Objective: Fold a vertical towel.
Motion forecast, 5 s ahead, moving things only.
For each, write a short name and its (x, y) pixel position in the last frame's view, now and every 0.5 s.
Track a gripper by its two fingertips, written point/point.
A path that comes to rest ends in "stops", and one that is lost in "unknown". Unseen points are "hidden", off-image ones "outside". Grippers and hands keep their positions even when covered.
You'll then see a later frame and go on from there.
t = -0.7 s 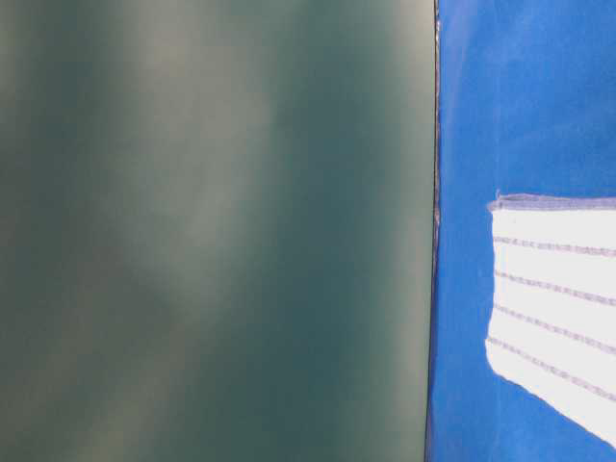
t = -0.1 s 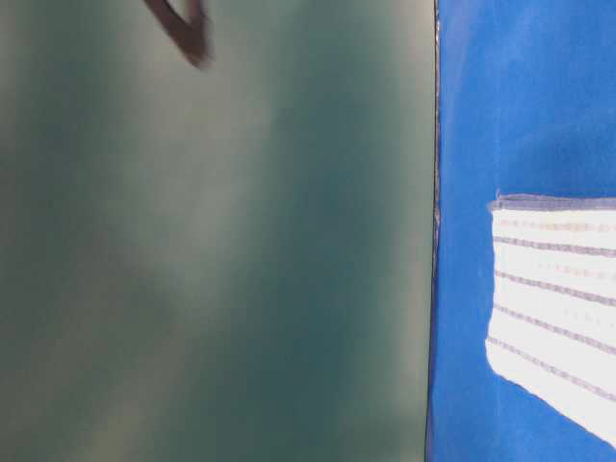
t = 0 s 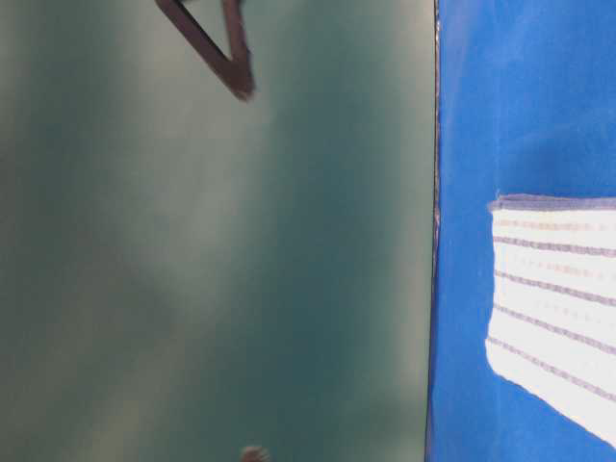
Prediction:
white towel with blue stripes: (564, 304) (564, 304) (564, 304) (563, 304) (557, 302) (540, 286) (521, 275) (516, 273) (515, 272) (515, 270) (559, 269)
left gripper: (250, 449)/(262, 450) (344, 405)/(355, 409) (438, 361)/(447, 367) (505, 332)/(514, 338) (492, 330)/(501, 336) (458, 315)/(467, 321) (416, 306)/(425, 312) (417, 318)/(426, 324) (434, 339)/(445, 346) (452, 359)/(465, 367) (552, 378)/(567, 387)
right gripper: (243, 100)/(252, 94) (338, 141)/(347, 135) (434, 182)/(443, 176) (504, 213)/(513, 207) (492, 199)/(500, 192) (459, 182)/(468, 176) (414, 184)/(423, 177) (405, 180)/(415, 172) (412, 168)/(424, 161) (420, 157)/(434, 149) (507, 160)/(522, 151)

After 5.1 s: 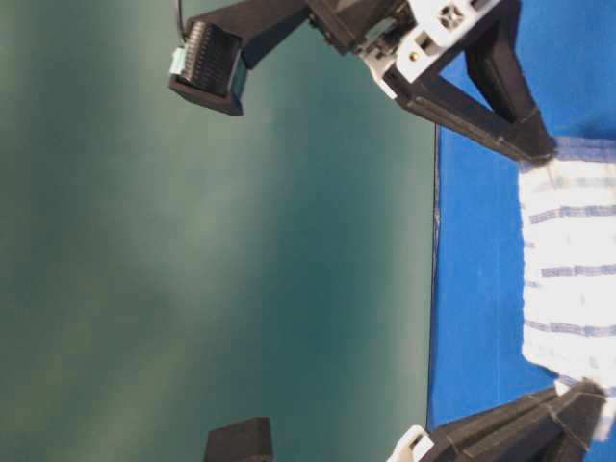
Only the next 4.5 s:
left gripper: (589, 382)/(603, 392) (587, 385)/(610, 398) (568, 389)/(599, 407) (362, 414)/(379, 445) outside outside outside outside outside outside
right gripper: (540, 163)/(554, 153) (546, 171)/(578, 163) (538, 177)/(584, 169) (345, 158)/(369, 138) outside outside outside outside outside outside

